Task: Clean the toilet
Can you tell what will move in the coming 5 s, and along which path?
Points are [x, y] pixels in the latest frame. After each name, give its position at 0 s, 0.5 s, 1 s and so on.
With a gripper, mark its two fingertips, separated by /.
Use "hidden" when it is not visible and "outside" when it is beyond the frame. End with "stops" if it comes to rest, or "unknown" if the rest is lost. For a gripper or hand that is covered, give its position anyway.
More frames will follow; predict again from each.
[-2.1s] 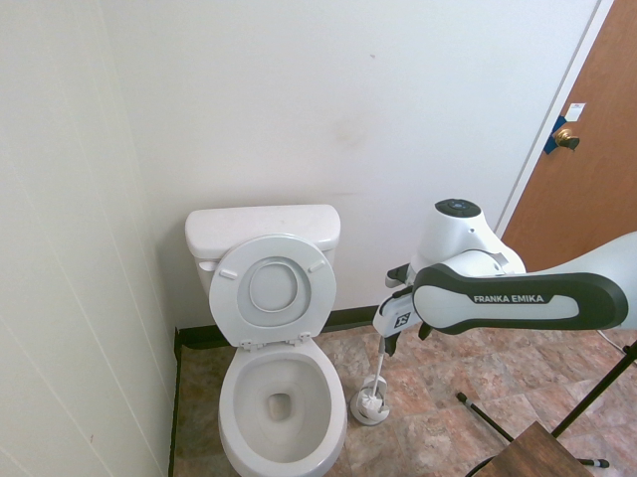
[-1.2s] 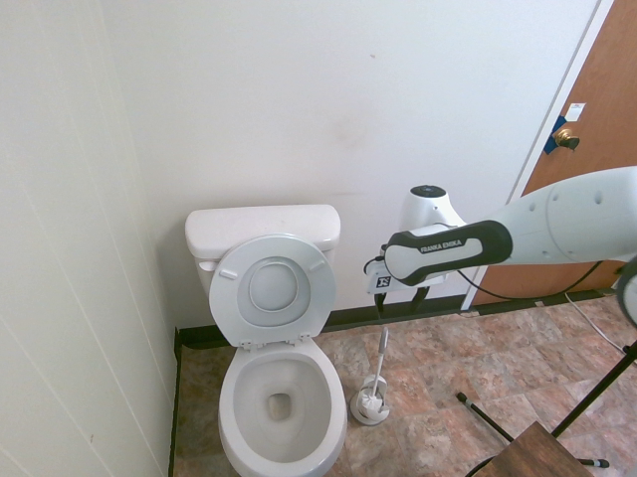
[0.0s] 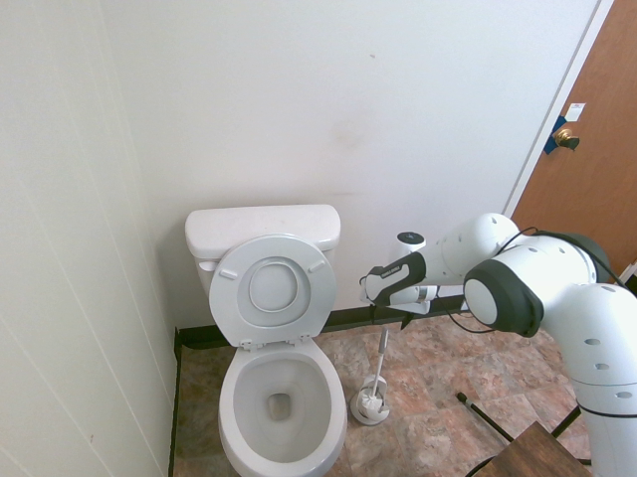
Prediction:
white toilet brush: [376, 376] [376, 376] [376, 376] [376, 376] [376, 376] [376, 376] [377, 376] [379, 377] [389, 374] [407, 360] [414, 340]
robot gripper: [373, 324]/[401, 330] [374, 330]/[401, 336] [374, 337]/[400, 343] [373, 340]/[399, 346] [372, 342]/[395, 347] [377, 343]/[390, 346] [380, 345]/[387, 347] [384, 348]/[390, 349] [397, 347]/[403, 348] [415, 334]/[422, 335] [424, 311]/[432, 312]

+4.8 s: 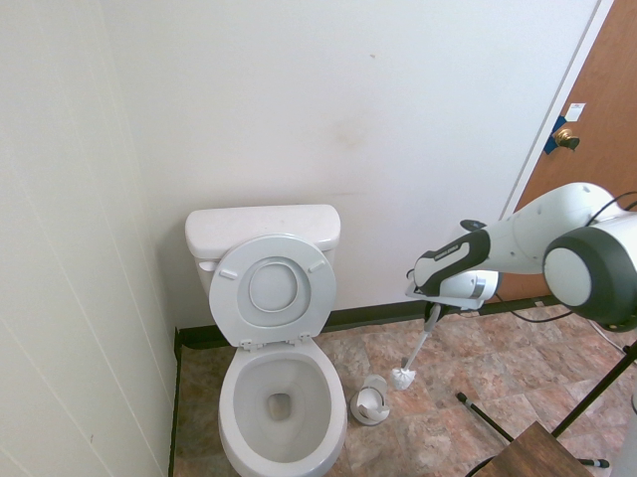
white toilet brush: [417, 350] [408, 327] [369, 328] [323, 353] [297, 370] [279, 373] [267, 381] [277, 395] [284, 403] [287, 389] [290, 376]
robot gripper: [426, 322]/[434, 323] [419, 297]/[428, 298] [382, 295]/[392, 296] [333, 324]/[342, 325] [302, 350]/[309, 351] [282, 357]/[288, 358] [269, 369]/[276, 370] [279, 387]/[286, 388] [287, 395]/[294, 397] [289, 378]/[296, 379] [291, 360]/[298, 362]

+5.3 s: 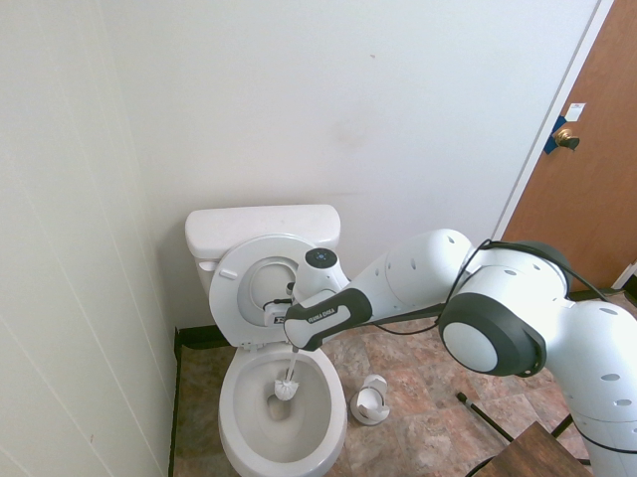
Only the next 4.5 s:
white toilet brush: [292, 367] [294, 365] [296, 364] [322, 345] [373, 324] [390, 330] [389, 342] [386, 354] [384, 365] [378, 370]
robot gripper: [293, 349]/[300, 350] [296, 346]/[303, 348] [299, 344]/[307, 346] [331, 323]/[339, 326] [386, 299]/[395, 302] [398, 303]/[407, 306] [394, 315]/[402, 317] [390, 326]/[398, 328] [386, 336]/[393, 338] [380, 341]/[387, 342]

